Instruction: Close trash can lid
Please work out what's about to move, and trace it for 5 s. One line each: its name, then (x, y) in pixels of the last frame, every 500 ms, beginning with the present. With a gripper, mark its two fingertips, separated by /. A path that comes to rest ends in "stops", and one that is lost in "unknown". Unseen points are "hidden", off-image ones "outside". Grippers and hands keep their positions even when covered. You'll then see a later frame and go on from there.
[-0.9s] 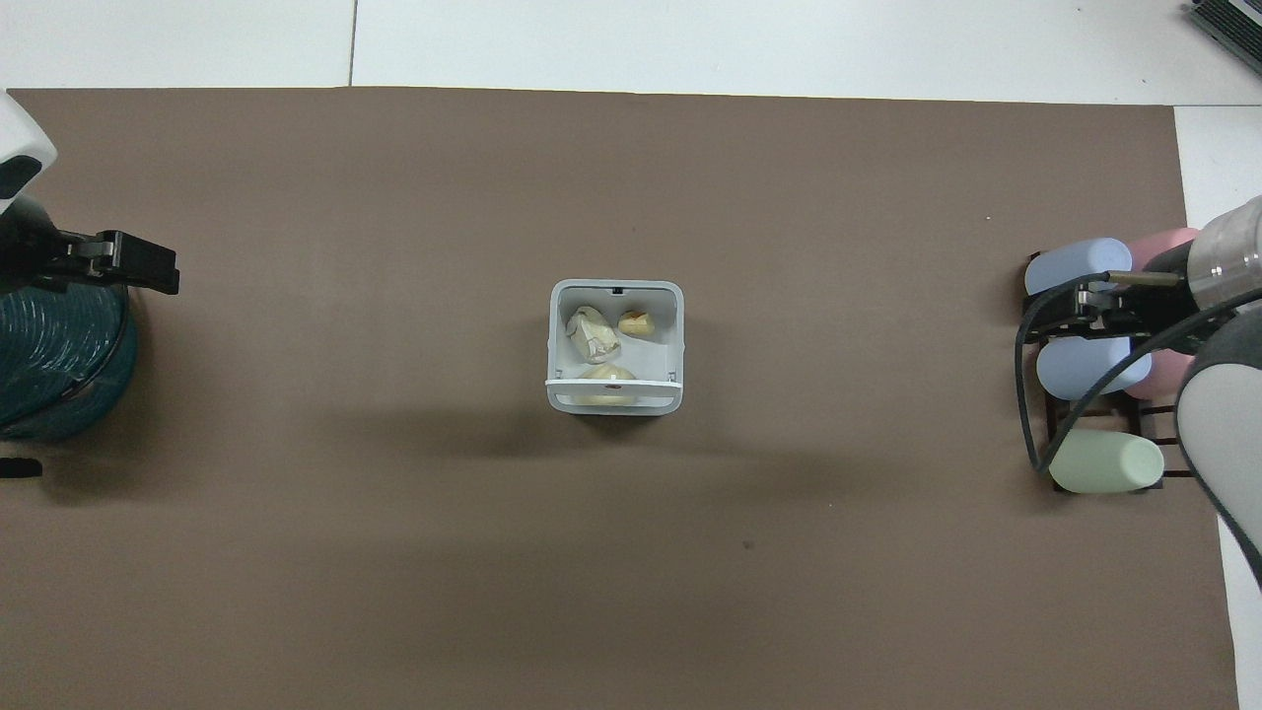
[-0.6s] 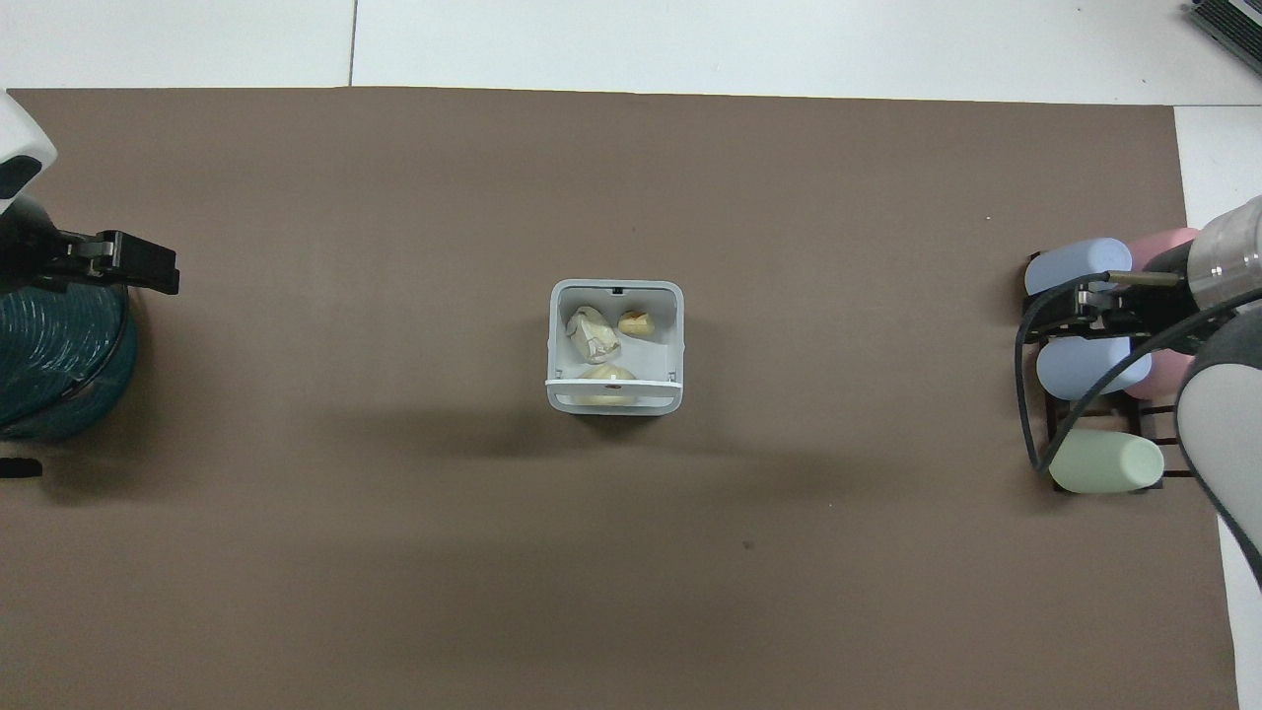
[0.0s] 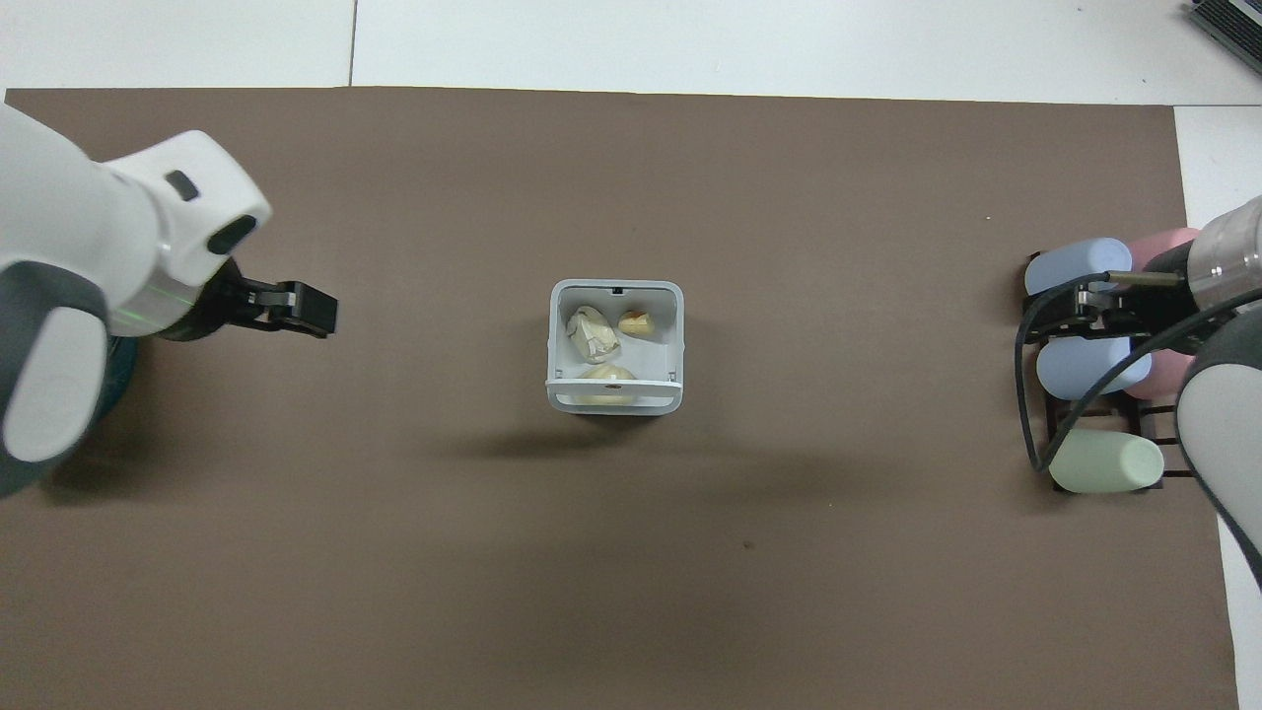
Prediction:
white trash can lid: (615, 389) (615, 389) (615, 389) (615, 383) (615, 358) (615, 347) stops
left gripper: (333, 325)/(335, 308) (508, 382)/(508, 367) (611, 404)/(606, 390) (636, 376)/(627, 362) (627, 322)/(617, 310) (616, 296)/(607, 285) (612, 294)/(602, 282) (623, 293)/(613, 282) (617, 286)/(607, 274) (469, 248)/(464, 233) (331, 247)/(329, 227)

